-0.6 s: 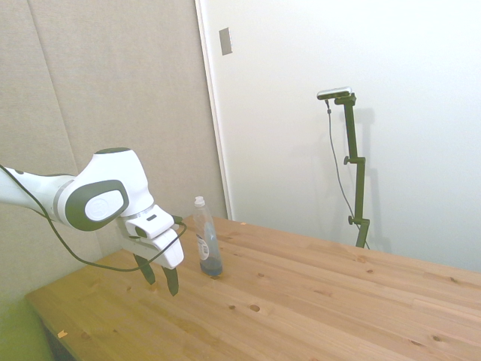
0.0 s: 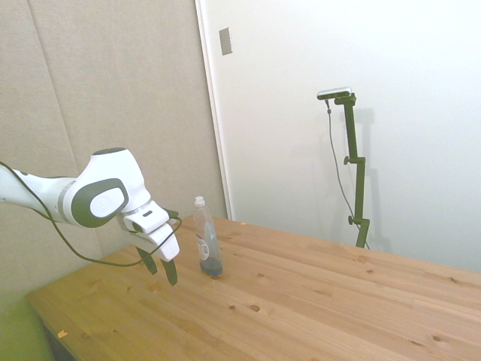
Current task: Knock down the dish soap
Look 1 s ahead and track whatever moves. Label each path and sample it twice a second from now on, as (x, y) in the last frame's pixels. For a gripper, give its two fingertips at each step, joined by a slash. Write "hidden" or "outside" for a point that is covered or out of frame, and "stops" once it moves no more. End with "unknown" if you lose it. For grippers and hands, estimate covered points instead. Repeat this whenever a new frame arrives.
robot gripper: (154, 274)/(174, 285) (166, 256)/(180, 265) (178, 247)/(186, 251)

